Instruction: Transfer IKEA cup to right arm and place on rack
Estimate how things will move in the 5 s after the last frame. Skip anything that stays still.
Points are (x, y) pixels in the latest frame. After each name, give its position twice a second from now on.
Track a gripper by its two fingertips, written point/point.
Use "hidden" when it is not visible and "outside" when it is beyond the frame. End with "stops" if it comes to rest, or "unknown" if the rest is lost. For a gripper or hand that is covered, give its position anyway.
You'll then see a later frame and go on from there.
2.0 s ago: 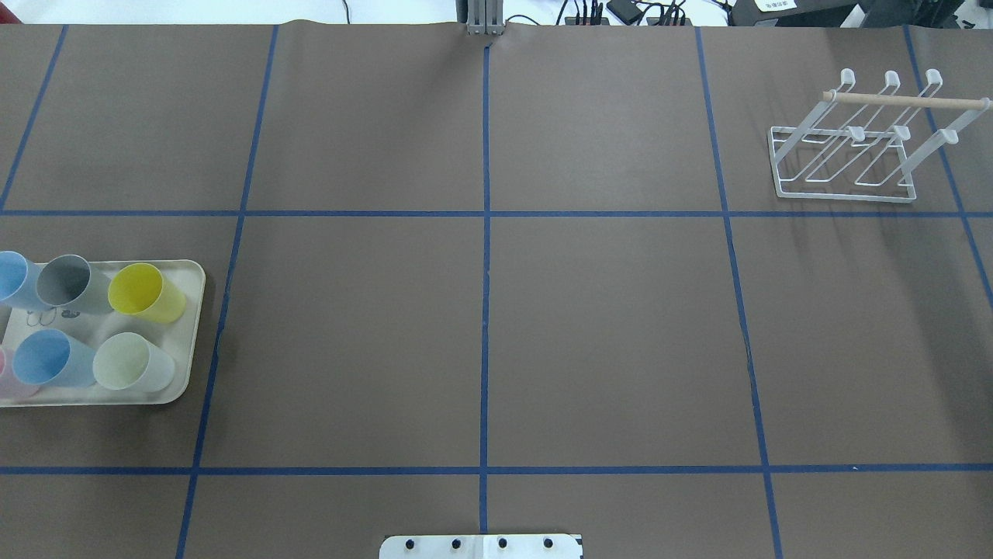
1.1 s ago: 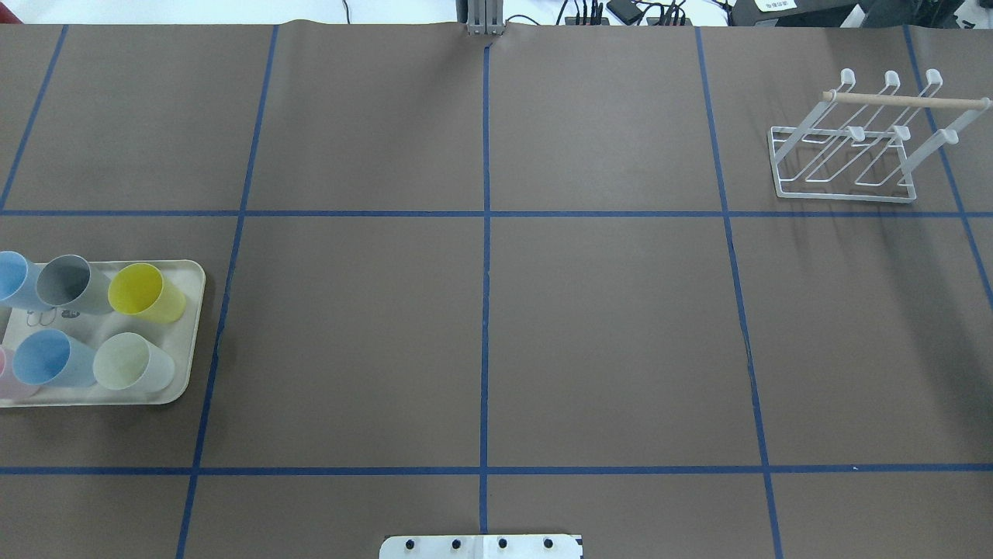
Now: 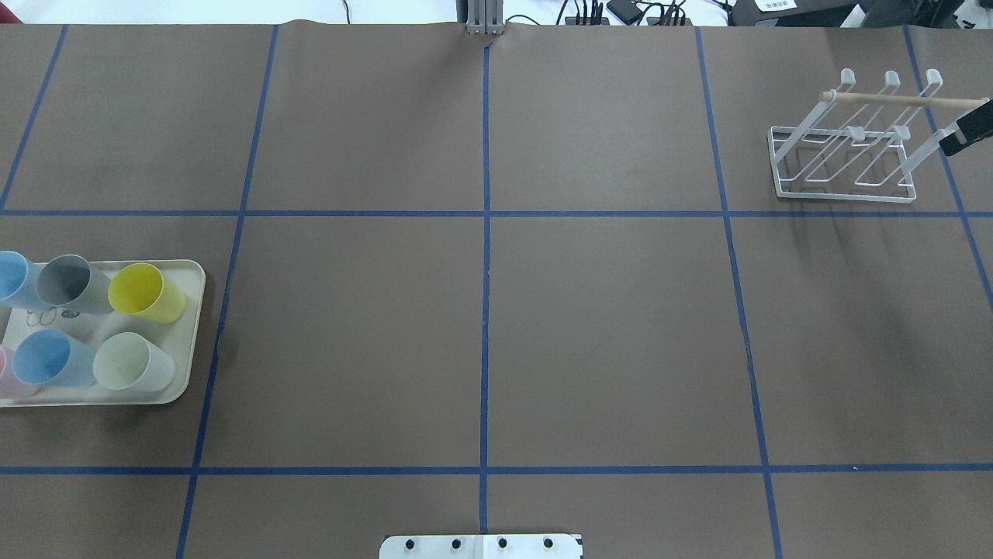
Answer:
light blue cup: (20, 281) (20, 281) (20, 281) (20, 281) (18, 272) (9, 240) (2, 188) (26, 99) (96, 45) (199, 26) (303, 17)
robot's left gripper: outside outside outside outside/(6, 273) outside/(10, 280) outside outside outside (60, 48)/(61, 48) (178, 40)/(179, 39) (292, 43)/(293, 42)
robot's right gripper: (946, 152)/outside (917, 147)/(974, 136) (903, 146)/(960, 135) (902, 146)/(958, 135) (902, 146)/(958, 135) (900, 143)/(957, 133) (871, 131)/(927, 121) (782, 93)/(841, 91) (673, 52)/(731, 70) (573, 34)/(625, 75) (514, 14)/(556, 75)

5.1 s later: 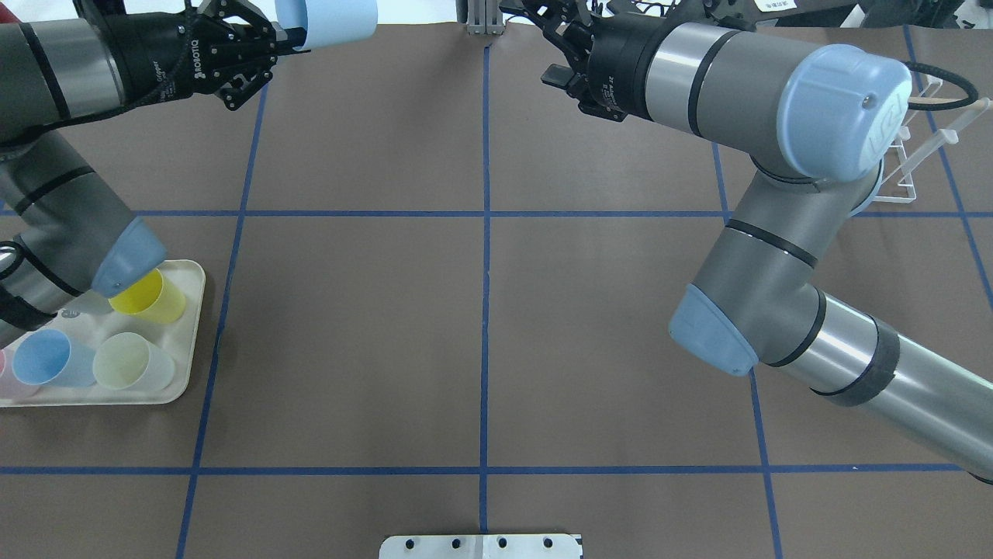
light blue cup: (327, 16) (359, 6) (420, 15) (443, 23) (450, 28) (457, 34) (463, 39) (464, 43) (510, 27) (640, 12) (829, 37)
robot's left gripper: (307, 40)/(307, 39) (339, 22)/(338, 21) (412, 45)/(411, 43) (429, 53)/(428, 51) (447, 65)/(447, 64) (453, 74)/(452, 72) (457, 79)/(456, 77) (462, 101)/(451, 64) (453, 128)/(427, 45) (432, 132)/(414, 60) (366, 130)/(364, 67)
robot's right gripper: (508, 7)/(546, 72) outside/(521, 65) outside/(505, 69) outside/(495, 57) outside/(487, 62) outside/(485, 65) outside/(485, 65) outside/(478, 55) outside/(503, 24) outside outside/(865, 8)

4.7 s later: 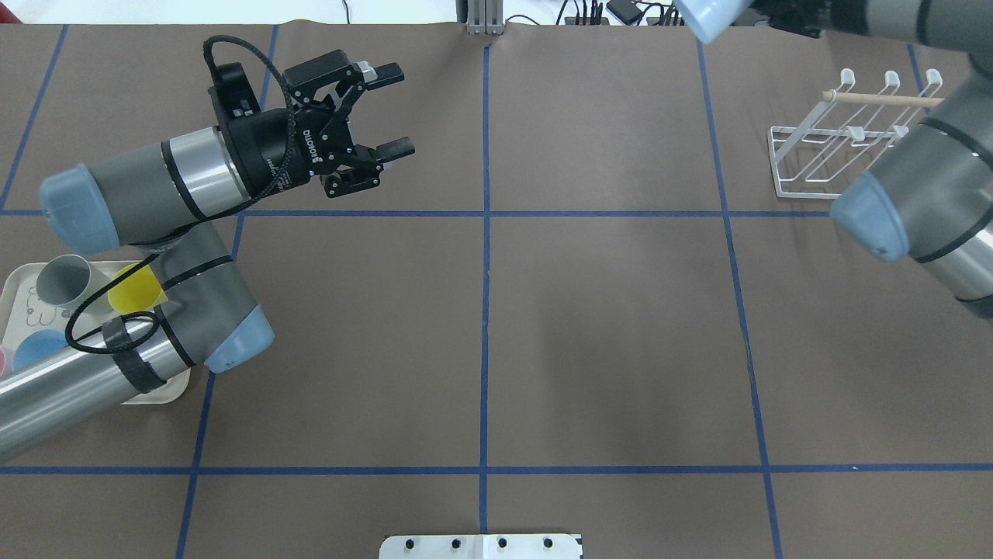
light blue cup: (712, 12) (900, 52) (972, 94) (978, 118) (972, 112) (969, 109) (969, 111) (970, 114) (967, 116) (940, 137) (925, 152)
robot's left gripper: (411, 140)/(401, 74) (330, 127)/(331, 66) (290, 139)/(294, 84) (289, 144)/(293, 90) stops
robot's right gripper: outside (893, 12)/(931, 25) (986, 61)/outside (971, 97)/outside (955, 104)/outside (942, 95)/outside (946, 103)/outside (944, 104)/outside (941, 106)/(991, 92) (934, 107)/(986, 92) (928, 110)/outside

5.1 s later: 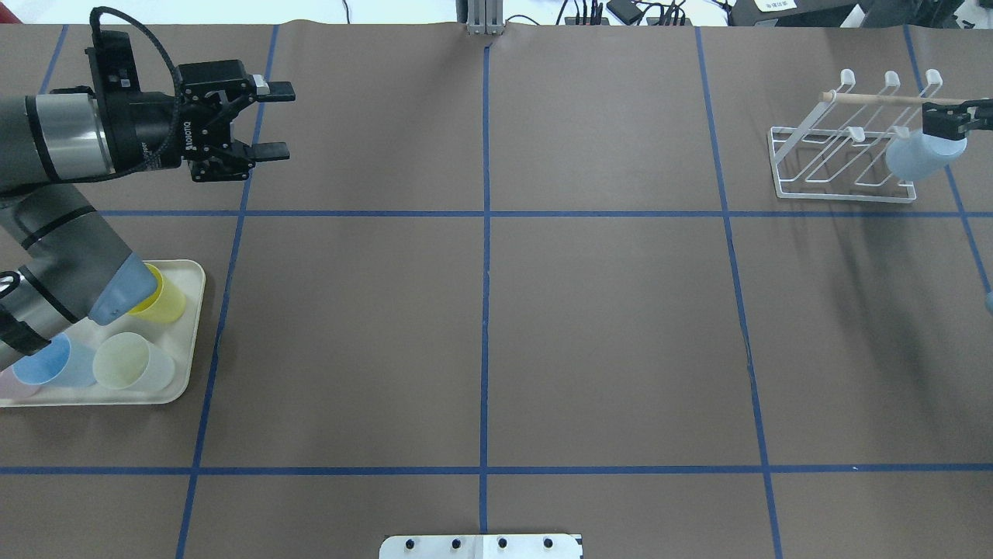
robot's left gripper: (289, 149)/(294, 96) (271, 135)/(278, 84) (198, 130)/(220, 95) (110, 178)/(152, 168) (26, 238)/(73, 252) (5, 251)/(49, 274) (12, 252)/(53, 272) (17, 251)/(55, 270) (18, 252)/(56, 271) (33, 266)/(68, 285) (49, 276)/(65, 285)
robot's right gripper: (927, 109)/outside (907, 104)/(973, 84) (890, 91)/(960, 79) (850, 90)/(912, 90) (808, 86)/(865, 96) (788, 90)/(844, 101) stops

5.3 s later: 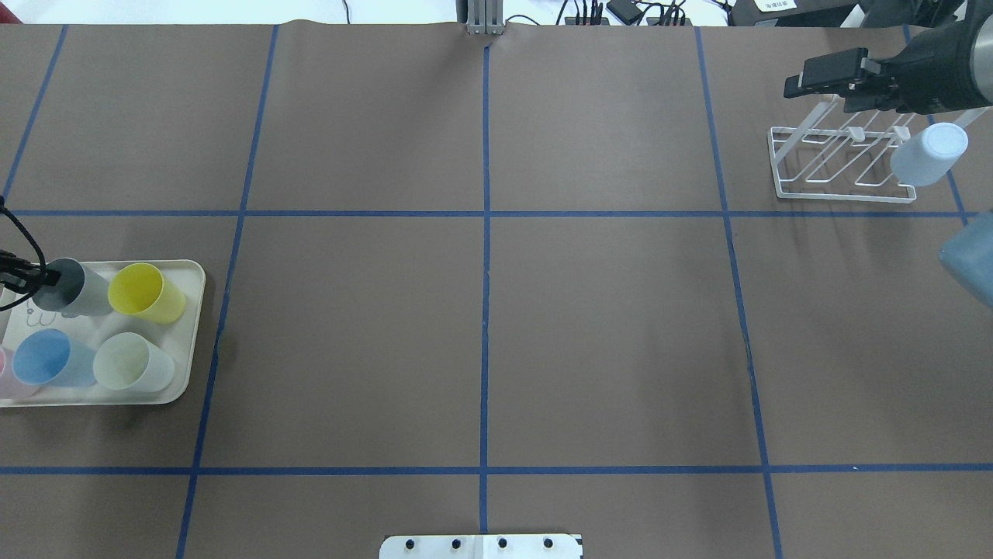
grey cup: (71, 287) (33, 231) (57, 139) (149, 81) (252, 57) (356, 48) (391, 47) (413, 45) (433, 53) (450, 68) (461, 76)
robot's left gripper: (55, 278)/(57, 279) (4, 225)/(6, 226) (23, 142)/(25, 142) (112, 75)/(113, 74) (243, 81)/(244, 80) (345, 77)/(345, 75) (428, 80)/(427, 78) (421, 80)/(420, 78) (423, 85)/(422, 83) (445, 106)/(444, 104) (457, 109)/(457, 107)
robot's right gripper: (786, 91)/(842, 104) (786, 91)/(842, 105) (773, 91)/(828, 106) (730, 55)/(784, 80) (667, 31)/(712, 73) (628, 24)/(659, 79) outside/(606, 63) (539, 4)/(551, 80) (511, 33)/(524, 105) (505, 38)/(519, 108) (478, 34)/(493, 104)

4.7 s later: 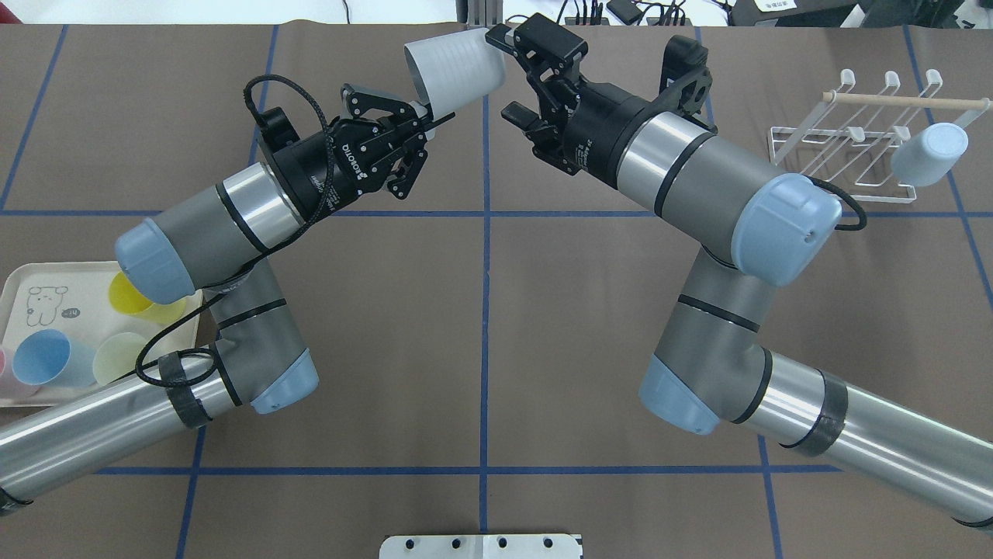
grey cup: (455, 70) (465, 80) (473, 93) (474, 95) (472, 94) (490, 65) (508, 37) (592, 19) (699, 7) (829, 21) (915, 32)
robot's left gripper: (450, 106)/(449, 104) (461, 114)/(460, 112) (469, 126)/(468, 124) (470, 128)/(470, 126) (472, 128)/(472, 126) (474, 148)/(460, 107) (467, 163)/(441, 93) (460, 148)/(435, 79) (449, 134)/(439, 70) (434, 130)/(428, 69) (423, 137)/(417, 77)
robot's right gripper: (493, 37)/(508, 106) (476, 33)/(491, 104) (476, 35)/(492, 105) (478, 38)/(493, 107) (474, 40)/(488, 101) (475, 40)/(487, 90) outside/(518, 49) outside outside outside outside

